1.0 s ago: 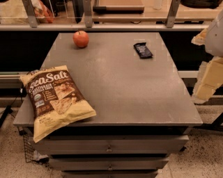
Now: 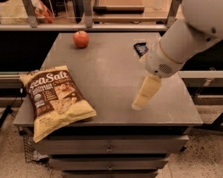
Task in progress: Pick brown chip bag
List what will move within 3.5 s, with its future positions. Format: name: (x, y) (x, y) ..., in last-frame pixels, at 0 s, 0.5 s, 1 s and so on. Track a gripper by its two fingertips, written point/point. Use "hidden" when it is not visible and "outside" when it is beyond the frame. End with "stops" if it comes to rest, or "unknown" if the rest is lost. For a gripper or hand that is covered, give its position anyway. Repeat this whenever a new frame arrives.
brown Sea Salt chip bag: (56, 100) (56, 100) (56, 100) (55, 100) (55, 99) (54, 99) (67, 90) (87, 78)
robot gripper: (136, 107)/(140, 60) (110, 112)/(119, 71) (94, 117)/(106, 78) (81, 120)/(95, 85) (74, 117)/(84, 92) (67, 114)/(74, 99) (75, 103)/(80, 91) (90, 88)/(95, 77)

